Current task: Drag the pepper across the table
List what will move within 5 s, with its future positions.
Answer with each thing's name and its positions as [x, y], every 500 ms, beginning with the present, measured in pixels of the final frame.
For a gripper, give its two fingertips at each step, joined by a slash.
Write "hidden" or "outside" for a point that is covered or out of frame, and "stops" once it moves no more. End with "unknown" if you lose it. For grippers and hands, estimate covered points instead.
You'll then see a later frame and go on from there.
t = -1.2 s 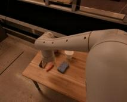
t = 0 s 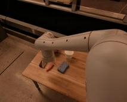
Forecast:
robot's right gripper: [44, 67]/[57, 66] [44, 67]/[57, 66] [44, 67]/[57, 66] [45, 65]/[57, 66] [47, 64]/[59, 65] [50, 61]/[62, 61] [52, 60]/[62, 63] [50, 62]/[59, 65] [50, 63]/[60, 67] [52, 64]/[58, 66] [53, 64]/[54, 64]

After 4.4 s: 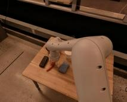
red chili pepper: [52, 65] [50, 64] [49, 63] [46, 60] [40, 55] [36, 53] hidden hidden hidden hidden hidden
robot's right gripper: [51, 64]/[59, 67] [53, 64]/[54, 65] [52, 62]/[53, 62] [48, 56]/[49, 56] [43, 52]/[44, 52] [29, 51]/[30, 50] [20, 52]/[21, 52] [25, 51]/[28, 49] [23, 53]/[34, 47] [23, 54]/[36, 46] [24, 53]/[37, 47]

